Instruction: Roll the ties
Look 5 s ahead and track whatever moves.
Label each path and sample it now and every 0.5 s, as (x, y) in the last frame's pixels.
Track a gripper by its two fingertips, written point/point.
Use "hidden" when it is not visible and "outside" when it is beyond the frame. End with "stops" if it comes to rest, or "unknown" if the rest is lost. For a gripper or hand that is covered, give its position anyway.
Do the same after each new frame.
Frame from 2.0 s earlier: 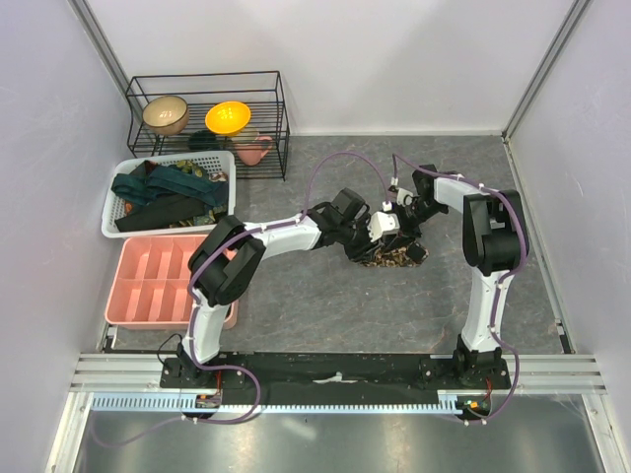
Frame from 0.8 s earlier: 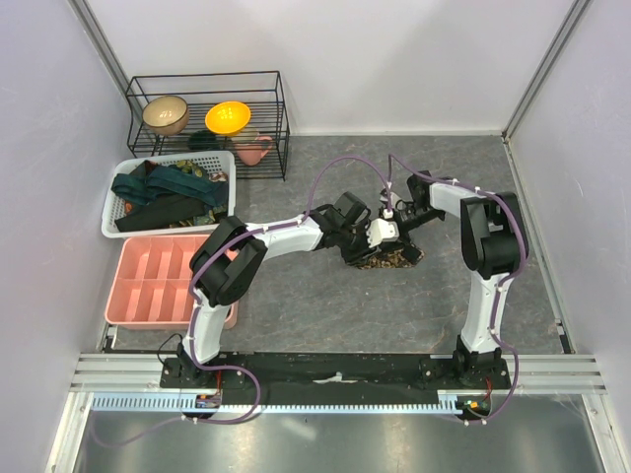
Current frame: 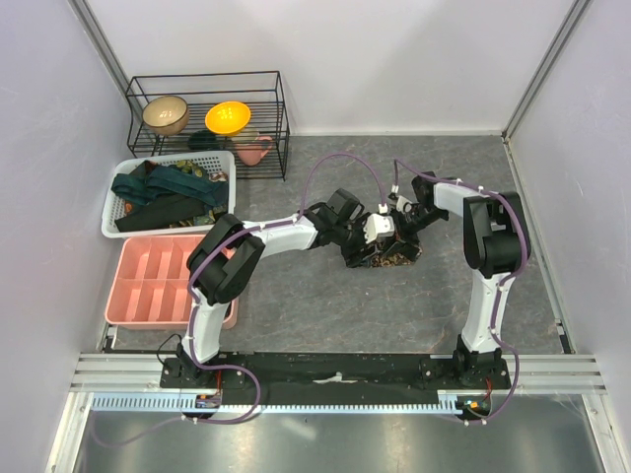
brown patterned tie: (390, 255) (392, 254) (389, 256) (381, 262) stops
robot's left gripper: (367, 244)/(370, 264) (375, 242)/(378, 262) (366, 254)/(369, 272) (365, 256)/(369, 272) (363, 256)/(366, 271) (360, 254)/(363, 268) (360, 254)/(362, 268) (360, 255)/(362, 268) (360, 254)/(362, 268) (371, 248)/(373, 265) (375, 245)/(377, 265)
robot's right gripper: (382, 257)/(382, 257) (384, 257)/(384, 257) (375, 263)/(375, 263) (370, 266)/(370, 266) (369, 265)/(371, 266) (374, 253)/(382, 257) (365, 250)/(373, 255) (367, 252)/(376, 257) (371, 257)/(371, 257) (380, 259)/(380, 259) (388, 260)/(388, 260)

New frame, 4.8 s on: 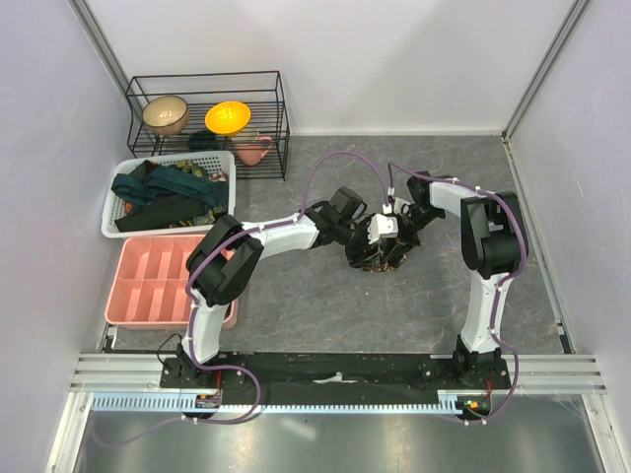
brown patterned tie: (382, 259) (382, 259) (381, 259) (378, 259) (375, 259) (371, 259) (369, 259) (367, 259) (364, 257) stops
robot's left gripper: (374, 246)/(376, 265) (381, 247)/(383, 267) (378, 253)/(379, 264) (373, 253)/(375, 264) (373, 253)/(374, 264) (371, 254)/(373, 265) (370, 254)/(371, 265) (370, 254)/(371, 265) (366, 248)/(369, 275) (350, 237)/(358, 264) (357, 235)/(363, 262)
robot's right gripper: (385, 260)/(385, 260) (388, 260)/(388, 260) (383, 259)/(384, 259) (394, 246)/(408, 250) (377, 250)/(388, 258) (373, 251)/(381, 257) (375, 254)/(375, 254) stops

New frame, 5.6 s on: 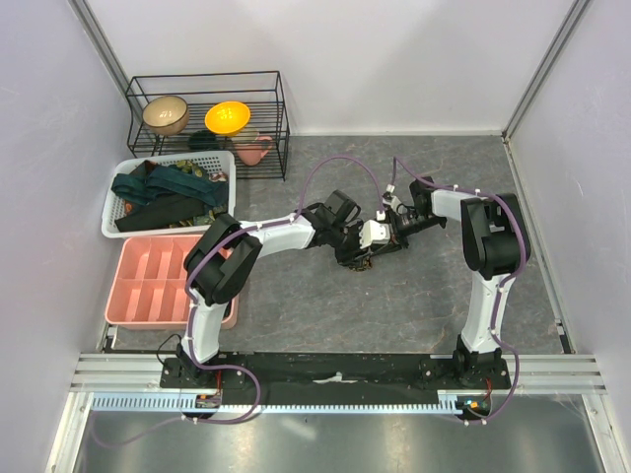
brown patterned tie: (360, 257) (359, 255) (357, 252) (355, 246) (353, 235) (348, 228) (341, 226) (340, 225) (340, 228) (309, 234) (271, 242)
robot's left gripper: (362, 254)/(363, 265) (352, 237)/(358, 264) (321, 206)/(339, 223) (325, 231)/(341, 233) (335, 235)/(346, 231) (339, 233)/(348, 226) (341, 231)/(348, 225) (342, 230)/(346, 226) (339, 232)/(344, 228) (311, 239)/(318, 237) (254, 245)/(262, 244)
robot's right gripper: (369, 254)/(369, 254) (368, 254)/(368, 254) (367, 249)/(367, 249) (365, 243)/(365, 243) (363, 232)/(363, 232) (357, 227)/(357, 227) (351, 224)/(351, 224) (351, 223)/(351, 223) (351, 226)/(353, 229) (351, 223)/(363, 229) (357, 225)/(372, 225)

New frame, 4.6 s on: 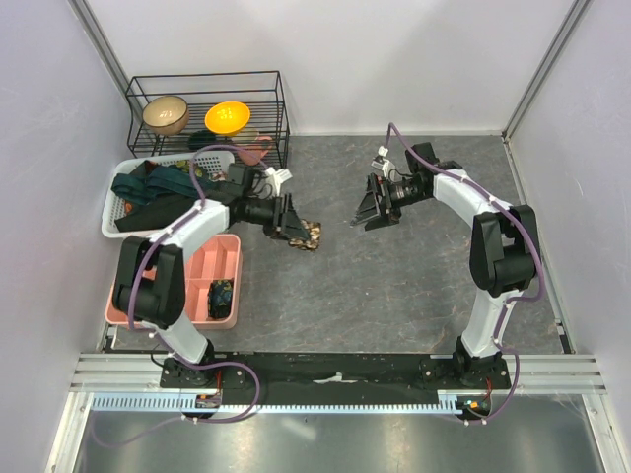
brown patterned tie: (306, 235) (268, 243) (235, 251) (218, 257) (221, 260) (225, 263) (227, 263) stops
robot's left gripper: (303, 239)/(310, 237) (247, 246)/(256, 246) (218, 254)/(228, 252) (212, 256)/(224, 255) (220, 259)/(233, 259) (222, 266)/(236, 265) (219, 263)/(239, 262) (216, 260)/(239, 259) (217, 256)/(239, 255) (223, 252)/(233, 252) (225, 265)/(236, 265)
robot's right gripper: (352, 223)/(365, 228) (358, 226)/(373, 226) (359, 229)/(375, 228) (359, 229)/(375, 228) stops

